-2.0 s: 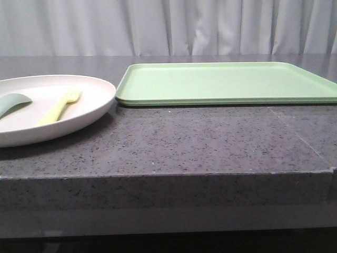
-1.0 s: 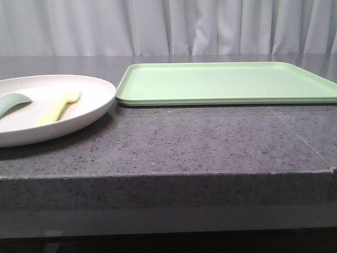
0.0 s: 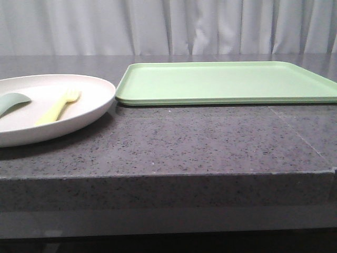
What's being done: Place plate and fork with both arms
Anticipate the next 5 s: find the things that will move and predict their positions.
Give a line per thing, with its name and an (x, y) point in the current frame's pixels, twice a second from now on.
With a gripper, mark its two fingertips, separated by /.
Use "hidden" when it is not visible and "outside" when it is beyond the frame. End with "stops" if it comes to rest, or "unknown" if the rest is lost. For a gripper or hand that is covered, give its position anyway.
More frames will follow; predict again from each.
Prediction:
pale pink plate: (38, 110) (38, 110) (38, 110) (38, 110) (38, 110) (38, 110) (38, 110) (37, 109) (59, 96) (99, 76) (139, 55)
yellow fork: (59, 108) (59, 108) (59, 108) (59, 108) (59, 108) (59, 108) (59, 108) (57, 107) (80, 95) (123, 77) (165, 58)
grey-green spoon: (6, 107) (6, 107) (6, 107) (6, 107) (6, 107) (6, 107) (6, 107) (5, 106) (29, 94) (71, 74) (114, 55)
robot's left gripper: outside outside outside outside outside outside outside outside outside outside (83, 48)/(84, 48)

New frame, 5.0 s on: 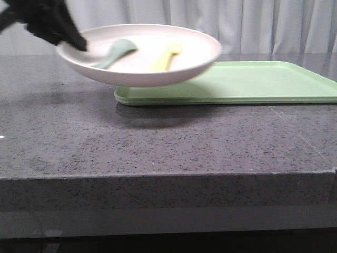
pale pink plate: (140, 55) (169, 62) (199, 69) (223, 75) stops
yellow fork: (165, 58) (191, 64) (217, 71) (237, 76) stops
grey-green spoon: (114, 55) (144, 61) (173, 67) (197, 73) stops
robot's left gripper: (84, 48)/(85, 48) (157, 60)/(158, 60) (163, 69)/(164, 69) (160, 69)/(167, 64) (142, 47)/(152, 41) (94, 1)/(94, 1) outside outside outside stops
robot's right gripper: outside outside outside outside outside outside outside outside outside (248, 25)/(283, 33) (228, 59)/(261, 66)

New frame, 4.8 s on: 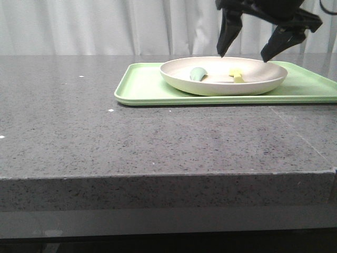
yellow fork: (237, 77) (237, 77) (236, 77) (240, 63) (247, 54) (273, 64) (298, 75) (307, 79) stops
robot's right gripper: (231, 48)/(263, 55) (227, 70)/(259, 76) (239, 73)/(249, 75) (241, 72)/(245, 73) (261, 33)/(266, 34) (312, 46)/(318, 47) (309, 69)/(314, 70) (305, 72)/(320, 73) (323, 0)/outside outside outside

